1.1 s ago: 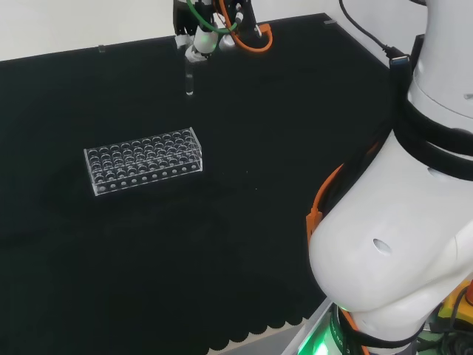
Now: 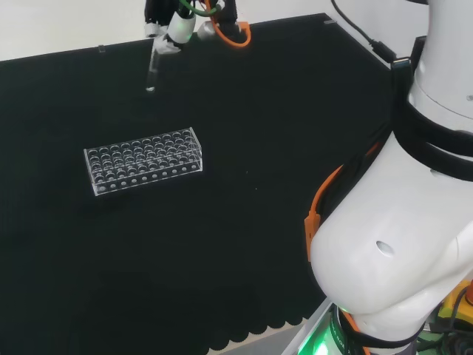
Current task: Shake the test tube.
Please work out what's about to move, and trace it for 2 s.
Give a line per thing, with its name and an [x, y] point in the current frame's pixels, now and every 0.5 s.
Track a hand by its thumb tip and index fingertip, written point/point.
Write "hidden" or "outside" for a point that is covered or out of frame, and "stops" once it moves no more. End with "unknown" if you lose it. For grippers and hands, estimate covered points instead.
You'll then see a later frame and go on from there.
clear test tube: [154, 63] [163, 71] [236, 61] [197, 61] [175, 67]
robot hand: [159, 47]/[152, 33] [166, 54]/[160, 41] [236, 47]/[229, 36] [196, 47]/[189, 35] [174, 52]/[167, 41]

